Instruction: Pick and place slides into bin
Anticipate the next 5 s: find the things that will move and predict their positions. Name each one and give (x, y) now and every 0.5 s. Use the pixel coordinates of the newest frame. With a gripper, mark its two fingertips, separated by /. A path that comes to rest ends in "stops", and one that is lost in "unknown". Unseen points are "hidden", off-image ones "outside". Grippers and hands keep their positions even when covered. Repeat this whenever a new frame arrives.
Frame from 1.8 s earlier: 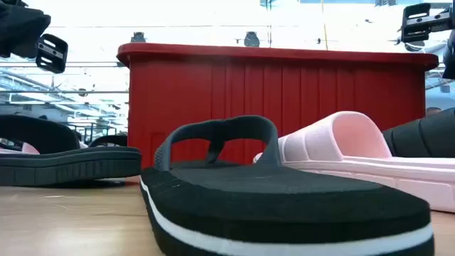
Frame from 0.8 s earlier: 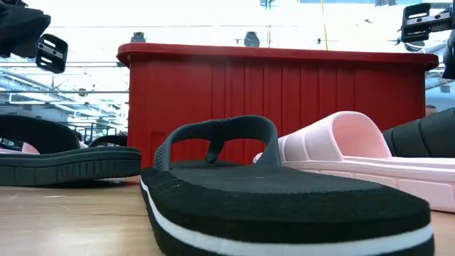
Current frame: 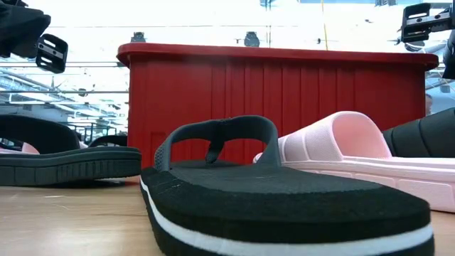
robot's left gripper: (39, 14)/(34, 11) (39, 14)/(34, 11) (39, 14)/(34, 11) (55, 1)/outside outside outside outside outside outside outside outside

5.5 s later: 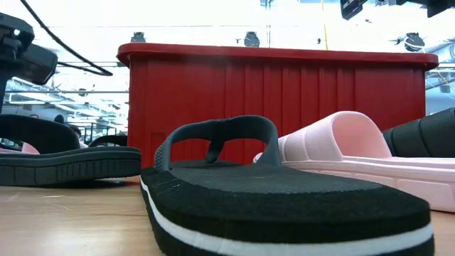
black slide sandal: (53, 153) (65, 154) (74, 155) (76, 154) (79, 148) (73, 129) (105, 64) (146, 1) hidden (217, 2) (207, 30)
black flip-flop with white stripe: (274, 195) (276, 194) (291, 193) (316, 193) (322, 193) stops
pink slide sandal: (359, 162) (367, 161) (373, 161) (376, 160) (379, 160) stops
black padded slide sandal: (425, 144) (429, 144) (432, 144) (434, 144) stops
robot's left gripper: outside outside (9, 147)/(19, 125) (18, 134)/(18, 133) (25, 107)/(25, 107) (25, 58)/(25, 58) outside outside outside outside (194, 10)/(194, 10)

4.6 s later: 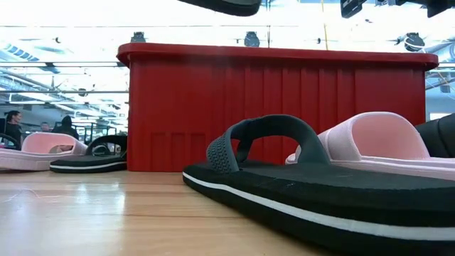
black slide sandal: (217, 2) (205, 37) hidden hidden hidden hidden hidden hidden hidden hidden hidden
robot's left gripper: outside (196, 22)/(196, 22) (204, 75)/(204, 75) (207, 94)/(207, 94) (215, 96)/(215, 96) (216, 96)/(216, 96) (215, 97)/(215, 97) (219, 95)/(218, 96) (217, 98)/(218, 98) (208, 121)/(208, 121) (211, 129)/(211, 131)

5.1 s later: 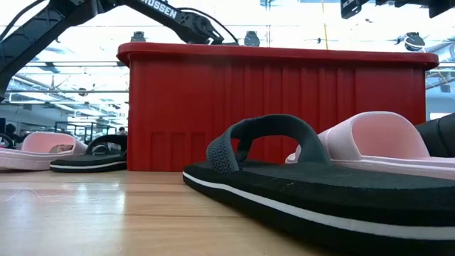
robot's left gripper: (211, 131)/(211, 134) (208, 135)/(208, 139) (220, 134)/(220, 134) (224, 133)/(224, 134) (223, 130)/(224, 134) (221, 80)/(224, 81) (203, 14)/(206, 13) outside outside outside outside

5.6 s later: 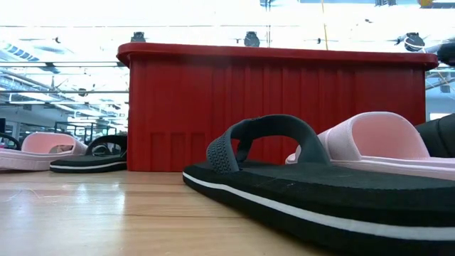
robot's right gripper: outside outside outside outside outside outside outside outside (449, 13)/(448, 14) outside outside

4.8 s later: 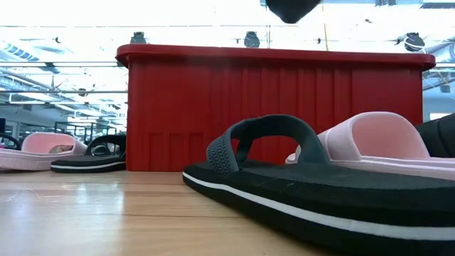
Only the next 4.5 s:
black slide sandal: (293, 6) (285, 6) (277, 7) (269, 7) (268, 7) (267, 6) stops

